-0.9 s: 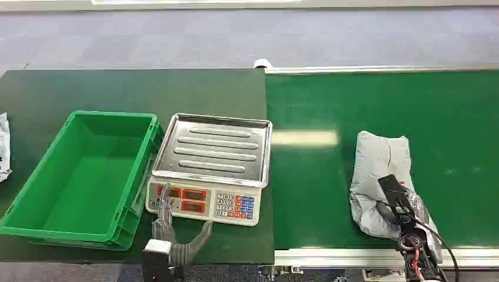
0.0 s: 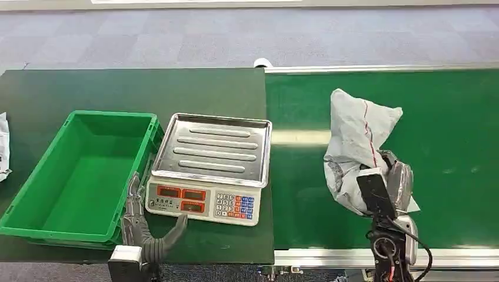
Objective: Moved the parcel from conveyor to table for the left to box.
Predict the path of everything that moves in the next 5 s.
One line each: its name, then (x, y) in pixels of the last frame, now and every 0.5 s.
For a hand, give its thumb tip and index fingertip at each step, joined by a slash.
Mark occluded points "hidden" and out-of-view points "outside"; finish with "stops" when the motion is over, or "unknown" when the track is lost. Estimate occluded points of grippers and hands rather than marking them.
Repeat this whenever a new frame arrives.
gray plastic parcel with red print: (365, 155) (317, 129) (214, 165) (211, 174) (212, 175) (216, 176) (206, 171) (183, 160) (161, 150) (129, 150) (98, 156)
left robot hand: (185, 214)/(136, 173) (179, 196)/(129, 156) (161, 175)/(105, 140) (163, 175)/(107, 136) (180, 183)/(137, 137) (208, 196)/(199, 150) (206, 193)/(206, 156) (179, 176)/(165, 151) (151, 159)/(123, 147) (128, 156)/(95, 138) (111, 160)/(80, 129)
right robot hand: (363, 167)/(380, 152) (316, 141)/(327, 119) (227, 171)/(222, 149) (216, 189)/(220, 136) (225, 193)/(244, 131) (231, 209)/(255, 132) (234, 220)/(258, 136) (236, 221)/(262, 139) (238, 222)/(265, 142) (240, 219)/(267, 145) (241, 216)/(267, 146)

